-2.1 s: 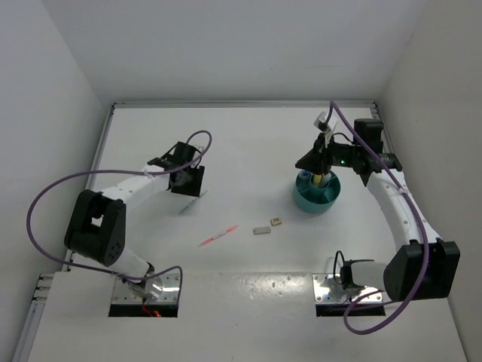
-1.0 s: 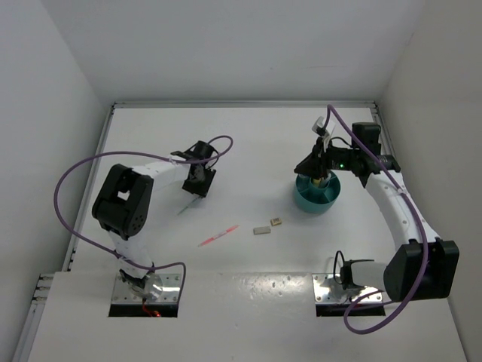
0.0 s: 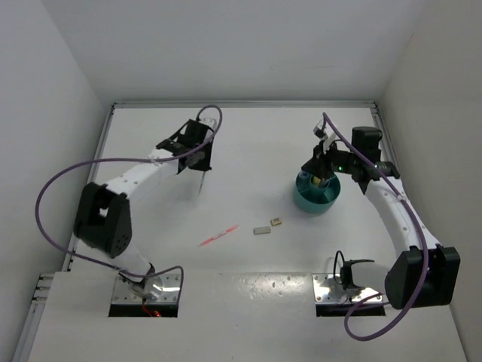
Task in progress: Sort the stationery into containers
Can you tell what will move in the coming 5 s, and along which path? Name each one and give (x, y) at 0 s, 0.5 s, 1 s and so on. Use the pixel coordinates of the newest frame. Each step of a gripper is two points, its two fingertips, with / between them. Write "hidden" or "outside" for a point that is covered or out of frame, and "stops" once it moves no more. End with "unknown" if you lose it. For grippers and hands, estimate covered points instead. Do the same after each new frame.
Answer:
pale green pen: (202, 182) (279, 175) (317, 172) (312, 177) (311, 183) hidden (304, 195) stops
robot's left gripper: (207, 167)/(208, 167) (283, 168)/(284, 169) (317, 163)/(318, 163) (312, 167)/(314, 167) (311, 174)/(314, 175) (309, 178)/(319, 181) (263, 157)/(285, 161) (232, 218)/(240, 226) (232, 223)/(240, 231) (232, 225)/(239, 231) (234, 227)/(236, 229)
robot's right gripper: (302, 167)/(303, 165) (354, 143)/(359, 143) (365, 144)/(371, 145) (370, 143)/(376, 145) (371, 144)/(377, 145) (372, 144)/(379, 146) (324, 158)/(343, 151) (314, 167)/(330, 157) stops

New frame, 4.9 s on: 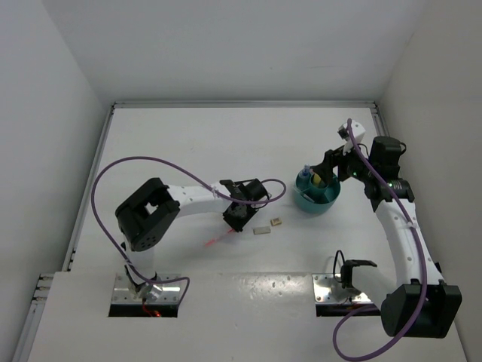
pink pen: (221, 236) (230, 218) (274, 192) (312, 172) (316, 182) (310, 186) hidden (307, 191) hidden hidden hidden
robot's left gripper: (234, 227)/(237, 230) (243, 200)/(243, 200) (273, 176)/(273, 176) (308, 156)/(308, 156) (314, 167)/(314, 167) (309, 175)/(309, 176) (302, 179)/(318, 182) (292, 159)/(292, 159) (201, 175)/(225, 180) (188, 175)/(203, 179) (183, 175)/(201, 179)
robot's right gripper: (314, 167)/(331, 157) (323, 162)/(325, 161) (329, 156)/(343, 152) (333, 154)/(348, 150) (337, 153)/(352, 150) (340, 153)/(355, 150) (341, 152)/(356, 150) (333, 159)/(335, 158) (282, 203)/(284, 195) (280, 238)/(279, 219) (278, 230)/(273, 218)

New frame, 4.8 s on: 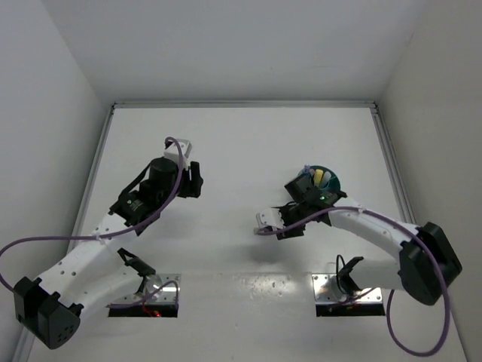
small tan eraser: hidden hidden hidden hidden hidden hidden hidden (348, 181) (342, 183) (337, 185) (332, 188)
robot's right gripper: (282, 235)/(278, 222) (274, 222)/(269, 211) (279, 226)/(273, 216) (279, 227)/(273, 217) (275, 224)/(273, 219) (274, 145)/(278, 141) (352, 158)/(359, 158) (345, 180)/(351, 181) (336, 180)/(341, 181) (333, 181)/(338, 183) (330, 182)/(340, 185)

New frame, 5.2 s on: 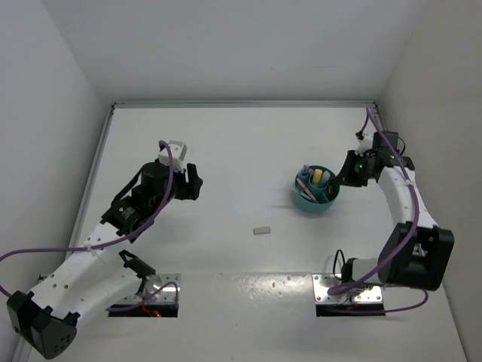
grey rectangular eraser: (261, 230) (261, 230) (261, 230) hidden hidden hidden hidden (346, 181) (335, 185) (333, 190) (331, 194)
robot's left gripper: (184, 176)/(202, 180) (177, 174)/(198, 177) (158, 171)/(180, 170) stops
robot's right gripper: (334, 181)/(336, 182) (288, 211)/(290, 195) (260, 232)/(258, 214) (265, 236)/(262, 219) (261, 231)/(260, 226) (265, 172)/(267, 169) (335, 140)/(338, 140) (348, 176)/(351, 177) (336, 182)/(339, 183) (331, 181)/(336, 183) (331, 181)/(338, 184)

